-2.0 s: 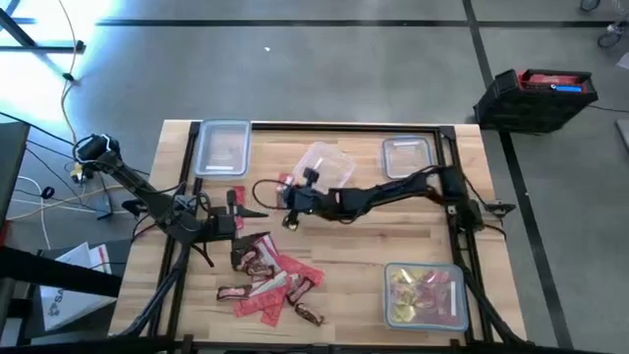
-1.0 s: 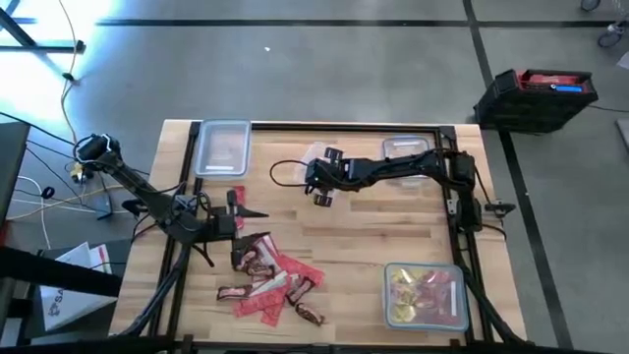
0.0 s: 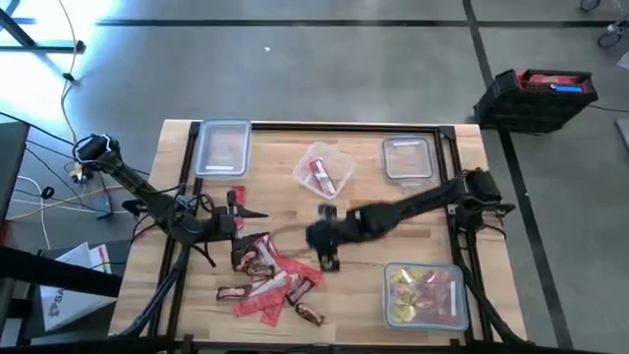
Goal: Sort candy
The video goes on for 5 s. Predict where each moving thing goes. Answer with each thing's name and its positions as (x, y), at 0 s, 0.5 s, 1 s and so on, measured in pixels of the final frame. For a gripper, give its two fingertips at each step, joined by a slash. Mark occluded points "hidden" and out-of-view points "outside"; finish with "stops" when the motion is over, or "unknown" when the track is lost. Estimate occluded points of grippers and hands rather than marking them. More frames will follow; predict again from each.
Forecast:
red candy packet: (267, 256) (268, 255) (269, 255) (269, 254) (270, 251) (279, 239) (279, 239) (322, 239) (341, 238) stops
red candy packet: (300, 269) (310, 261) (317, 255) (317, 254) (317, 253) (316, 252) (318, 252) (348, 242) (363, 233) stops
red candy packet: (272, 255) (273, 254) (273, 254) (273, 254) (275, 250) (282, 237) (284, 237) (334, 238) (360, 236) (364, 233) (365, 233)
red candy packet: (267, 286) (267, 286) (267, 286) (267, 286) (269, 280) (287, 261) (300, 260) (345, 271) (364, 275) stops
red candy packet: (263, 267) (265, 267) (265, 267) (265, 267) (269, 263) (287, 251) (298, 251) (346, 263) (365, 267) stops
red candy packet: (260, 262) (262, 262) (263, 262) (263, 262) (267, 261) (280, 261) (285, 259) (329, 261) (347, 261) stops
red candy packet: (274, 304) (274, 304) (274, 304) (274, 304) (275, 299) (293, 278) (299, 278) (313, 283) (318, 285) stops
red candy packet: (258, 303) (258, 303) (258, 303) (258, 303) (262, 299) (291, 275) (293, 276) (318, 283) (328, 286) stops
brown candy bar: (300, 290) (299, 291) (299, 291) (298, 292) (301, 293) (313, 295) (313, 296) stops
brown candy bar: (258, 269) (258, 269) (258, 269) (258, 269) (260, 266) (272, 254) stops
left gripper: (269, 215)/(270, 232) (266, 228)/(263, 244) (263, 237)/(258, 253) (263, 235)/(258, 251) (262, 238)/(257, 253) (257, 249)/(250, 263) (257, 250)/(251, 263) (256, 246)/(251, 260) stops
right gripper: (319, 233)/(319, 247) (321, 243)/(320, 256) (315, 253)/(315, 265) (283, 268)/(285, 280) (270, 279)/(272, 290) (291, 258)/(291, 268) (291, 243)/(286, 253) (326, 242)/(322, 253) (348, 237)/(343, 248) (349, 233)/(343, 244) (351, 230)/(346, 242)

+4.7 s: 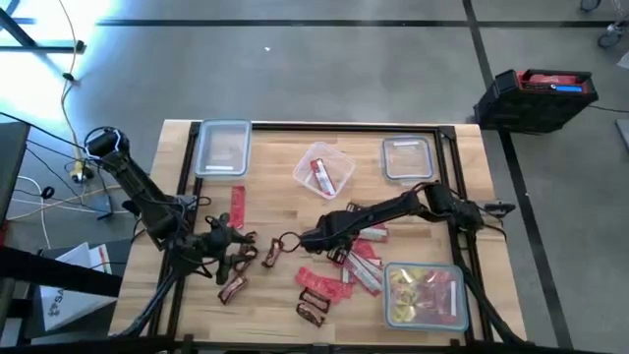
red candy packet: (343, 237) (343, 237) (343, 237) (343, 237) (343, 237) (343, 237) (343, 236) (345, 232) (347, 219) (331, 179) (324, 167)
left gripper: (255, 242)/(252, 259) (255, 245)/(252, 260) (266, 237)/(264, 251) (283, 222)/(284, 235) (296, 214)/(299, 226) (302, 217)/(305, 229) stops
right gripper: (346, 232)/(341, 243) (355, 229)/(349, 242) (357, 228)/(352, 242) (354, 227)/(350, 241) (353, 227)/(349, 241) (352, 227)/(349, 241) (349, 229)/(347, 238) (348, 229)/(347, 235) (348, 217)/(346, 221) (331, 176)/(329, 181) (323, 163)/(324, 169)

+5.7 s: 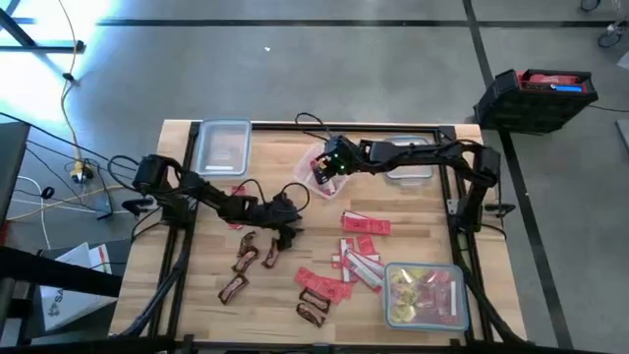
red candy packet: (238, 207) (238, 207) (238, 207) (239, 207) (241, 206) (245, 206) (261, 205) (277, 205) (303, 199) (310, 169) (318, 171)
left gripper: (302, 218)/(304, 230) (301, 217)/(303, 230) (285, 211)/(288, 224) (272, 208)/(274, 221) (259, 207)/(261, 219) (250, 206)/(251, 215) (266, 206)/(266, 213) (281, 206)/(281, 210) (307, 199)/(307, 203) (312, 171)/(313, 175) (321, 170)/(322, 174)
right gripper: (320, 167)/(325, 176) (344, 206)/(346, 219) (355, 239)/(353, 252) (356, 246)/(352, 258) stops

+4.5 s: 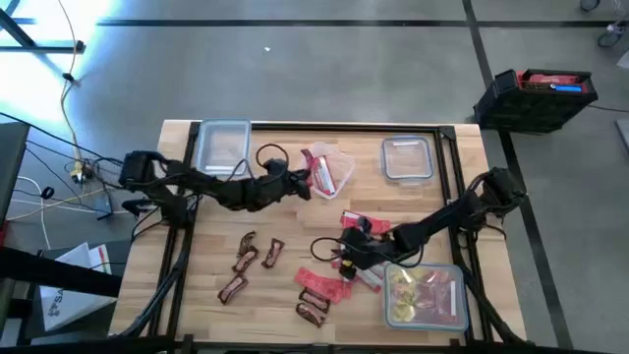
red candy packet: (310, 169) (318, 171) (323, 173) stops
red candy packet: (367, 226) (367, 226) (367, 226) (367, 226) (367, 226) (367, 226) (366, 226) (365, 226) (362, 223) (356, 213) (339, 187)
left gripper: (312, 171)/(313, 175) (321, 170)/(322, 174) (326, 166)/(328, 178) (309, 181)/(313, 192) (296, 194)/(302, 203) (294, 198)/(300, 206) (293, 200)/(300, 207) (292, 200)/(299, 208) (289, 202)/(296, 210) stops
right gripper: (353, 249)/(348, 259) (353, 249)/(348, 259) (353, 249)/(348, 259) (353, 249)/(349, 259) (358, 240)/(353, 252) (365, 226)/(361, 238) (368, 221)/(364, 232) (368, 221)/(364, 230) (365, 219)/(363, 226) (358, 210)/(356, 215) (340, 185)/(337, 190)

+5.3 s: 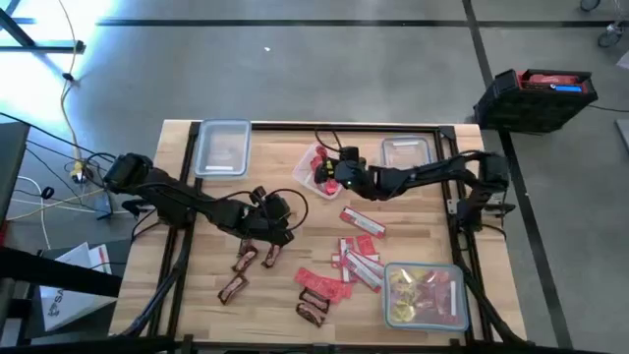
red candy packet: (363, 222) (363, 222) (363, 222) (363, 222) (363, 222) (363, 222) (363, 222) (362, 222) (360, 221) (351, 215) (330, 193)
right gripper: (327, 169)/(324, 173) (326, 174)/(323, 178) (329, 169)/(320, 180) (349, 176)/(343, 186) (369, 204)/(363, 215) (366, 218)/(360, 230) (362, 216)/(356, 227) (362, 216)/(357, 225) (359, 217)/(356, 222) (350, 211)/(347, 216) (331, 189)/(327, 193)

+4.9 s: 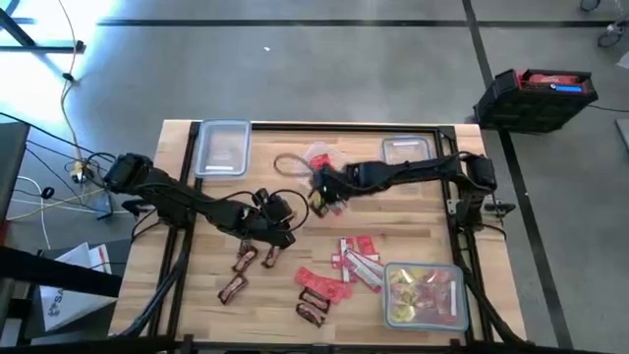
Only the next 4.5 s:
red candy packet: (331, 197) (326, 181) (325, 174) stops
red candy packet: (363, 271) (363, 271) (363, 271) (363, 271) (363, 271) (363, 271) (362, 270) (360, 266) (354, 261) (329, 199)
left gripper: (288, 206)/(295, 214) (288, 207)/(296, 215) (288, 207)/(296, 215) (290, 209)/(298, 218) (296, 214)/(302, 224) (309, 238)/(312, 252) (307, 253)/(307, 267) (306, 263)/(304, 276) stops
right gripper: (332, 193)/(328, 197) (327, 177)/(323, 181) (327, 169)/(320, 176) (336, 185)/(327, 195) (351, 228)/(346, 240) (364, 262)/(360, 274) (362, 262)/(358, 272) (359, 262)/(356, 266) (353, 255)/(350, 260) (329, 194)/(326, 198)

